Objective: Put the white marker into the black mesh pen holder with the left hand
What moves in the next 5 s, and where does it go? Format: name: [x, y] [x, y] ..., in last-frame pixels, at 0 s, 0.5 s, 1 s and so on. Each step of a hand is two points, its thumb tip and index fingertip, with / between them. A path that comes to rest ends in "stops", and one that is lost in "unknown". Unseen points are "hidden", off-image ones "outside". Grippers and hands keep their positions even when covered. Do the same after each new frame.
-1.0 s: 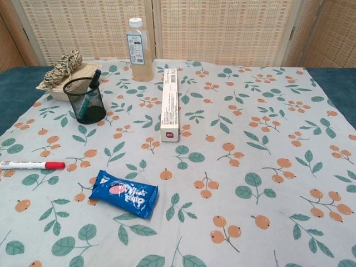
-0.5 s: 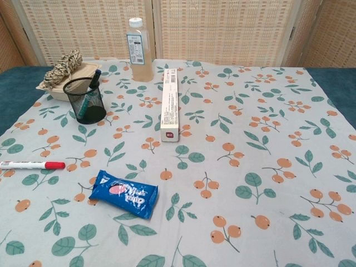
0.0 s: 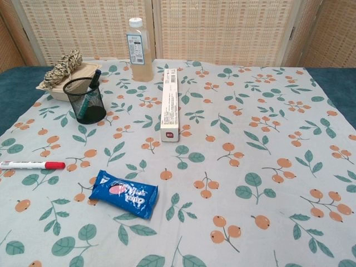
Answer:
white marker with red cap: [32, 165] [32, 165] [32, 165] [32, 165] [32, 165] [32, 165] [32, 165] [31, 166] [31, 161] [39, 125] [47, 60]
left robot hand: outside [0, 120]/[14, 77] [32, 148]/[55, 117] [27, 163]/[46, 145] [34, 170]/[53, 151] [35, 169]/[52, 154] [41, 170]/[56, 155] [41, 172]/[55, 160] [40, 164]/[51, 155] [44, 127]/[53, 117] [46, 55]/[53, 48]

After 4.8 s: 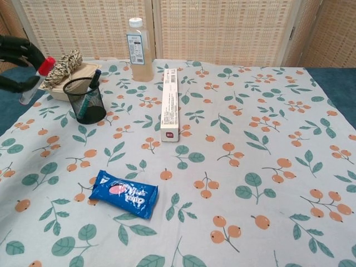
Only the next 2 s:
white marker with red cap: [37, 81] [61, 28] [82, 52] [89, 87] [90, 95]
left robot hand: [38, 80]/[44, 68] [57, 17]/[67, 18] [80, 46]/[87, 40] [86, 57]/[92, 36] [62, 49]/[74, 16]

